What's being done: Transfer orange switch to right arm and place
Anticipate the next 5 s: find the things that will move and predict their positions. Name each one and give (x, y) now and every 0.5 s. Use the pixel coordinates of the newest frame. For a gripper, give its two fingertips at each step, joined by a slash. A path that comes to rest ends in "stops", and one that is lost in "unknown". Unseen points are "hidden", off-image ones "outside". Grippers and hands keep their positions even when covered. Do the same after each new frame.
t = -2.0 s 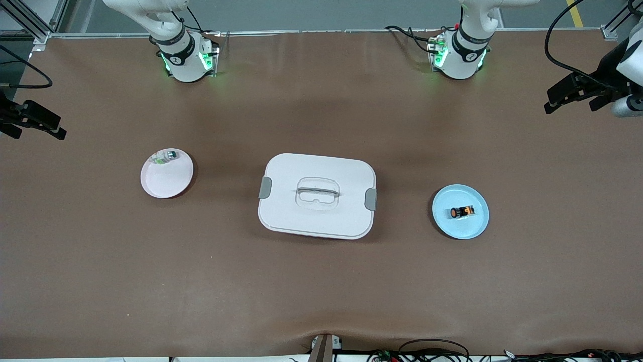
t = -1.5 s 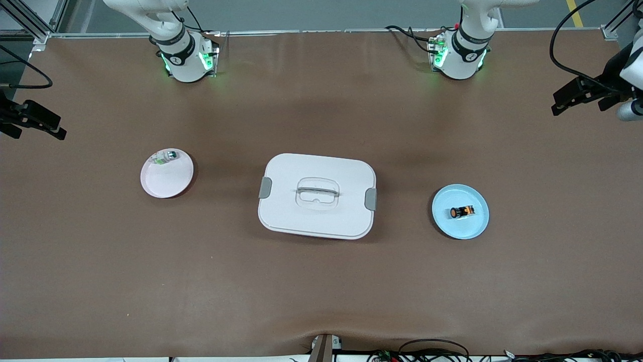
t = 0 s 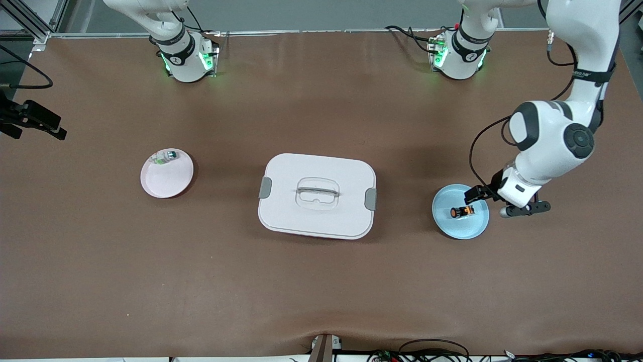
orange and black switch: (462, 211) (462, 211) (462, 211) (462, 211) (462, 211) (457, 210) (434, 198) (407, 179) (358, 149) (324, 136) (291, 138)
robot's left gripper: (467, 203)/(493, 199) (460, 211)/(484, 207) (451, 213)/(475, 210) (450, 214)/(473, 211) (452, 215)/(469, 213) (447, 217)/(466, 215) (422, 203)/(441, 197) (399, 184)/(418, 174) (348, 157)/(366, 144) (313, 149)/(328, 133) (278, 154)/(291, 136)
robot's right gripper: (21, 135)/(63, 136) (22, 135)/(63, 136) (22, 135)/(63, 136) (22, 135)/(64, 136) (22, 135)/(64, 136) (22, 135)/(64, 136) (22, 135)/(64, 136) (31, 135)/(73, 134) (78, 123)/(119, 117) (132, 108)/(171, 106) (179, 107)/(213, 105)

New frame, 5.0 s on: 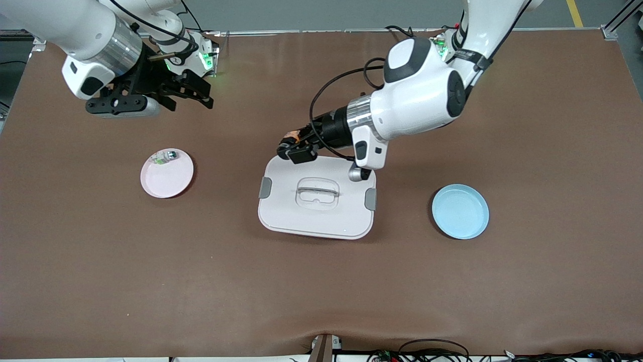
orange and black switch: (291, 138) (287, 139) (282, 140) (281, 141) (281, 141) (281, 141) (281, 141) (281, 141) (281, 140) (281, 140) (265, 140)
robot's left gripper: (280, 154)/(293, 136) (272, 153)/(284, 134) (270, 158)/(282, 139) (270, 158)/(281, 139) (270, 158)/(281, 139) (270, 158)/(281, 138) (270, 159)/(281, 140) (270, 160)/(281, 140) (269, 159)/(280, 139) (269, 159)/(280, 139) (279, 168)/(293, 143)
robot's right gripper: (176, 107)/(211, 104) (213, 106)/(241, 105) (244, 114)/(271, 110) (246, 123)/(273, 121) (254, 135)/(281, 135) (257, 138)/(284, 138) (262, 138)/(289, 139) (265, 140)/(292, 141) (276, 143)/(290, 144) stops

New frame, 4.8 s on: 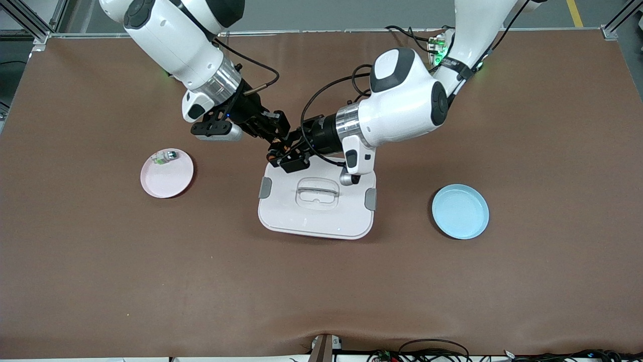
orange and black switch: (281, 140) (249, 139) (216, 139) (185, 139) (163, 145) (142, 151) (133, 157) (143, 164) (151, 168) (159, 172) (164, 173)
robot's left gripper: (271, 162)/(283, 140) (296, 170)/(312, 146) (382, 200)/(399, 177) (458, 211)/(487, 196) (516, 202)/(551, 194) (549, 175)/(587, 165) (553, 151)/(596, 146) (537, 124)/(582, 119) (540, 111)/(584, 107) (538, 111)/(581, 109) (538, 114)/(581, 111)
robot's right gripper: (279, 144)/(291, 144) (276, 142)/(288, 142) (231, 137)/(245, 133) (171, 135)/(184, 127) (113, 145)/(123, 133) (107, 155)/(117, 144) (121, 161)/(129, 150) (129, 168)/(135, 157) (140, 174)/(145, 163) (148, 177)/(152, 167) (153, 177)/(157, 167)

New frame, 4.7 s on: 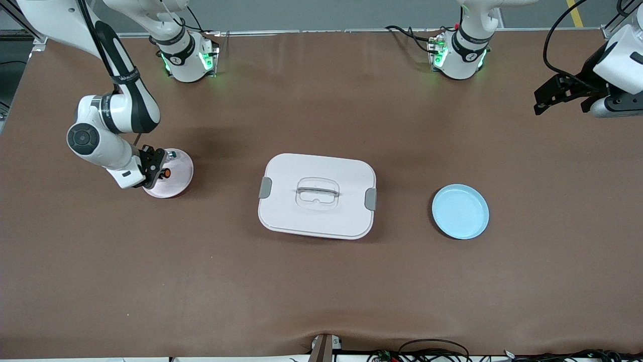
robot's left gripper: (537, 112)/(580, 109) (538, 115)/(581, 112) (537, 115)/(580, 113) (536, 116)/(579, 114) (537, 117)/(579, 114) (538, 119)/(581, 116) (539, 114)/(581, 110) (528, 115)/(570, 112) (531, 112)/(573, 109) (536, 111)/(580, 108) (550, 111)/(594, 106)
robot's right gripper: (149, 177)/(154, 167) (154, 177)/(158, 167) (158, 176)/(162, 165) (156, 180)/(163, 162) (149, 183)/(160, 160) (134, 176)/(155, 159) (120, 167)/(148, 162) (94, 165)/(126, 162) (55, 146)/(92, 145) (26, 140)/(68, 138) (15, 141)/(59, 138)

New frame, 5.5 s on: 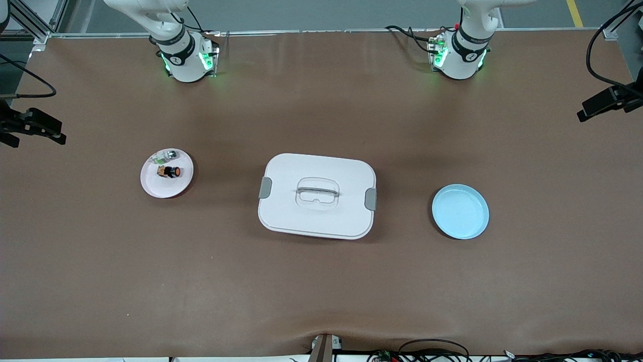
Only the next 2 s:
robot's left gripper: (581, 118)/(622, 109) (565, 133)/(607, 126) (560, 131)/(600, 122) (562, 125)/(602, 116) (555, 121)/(598, 118)

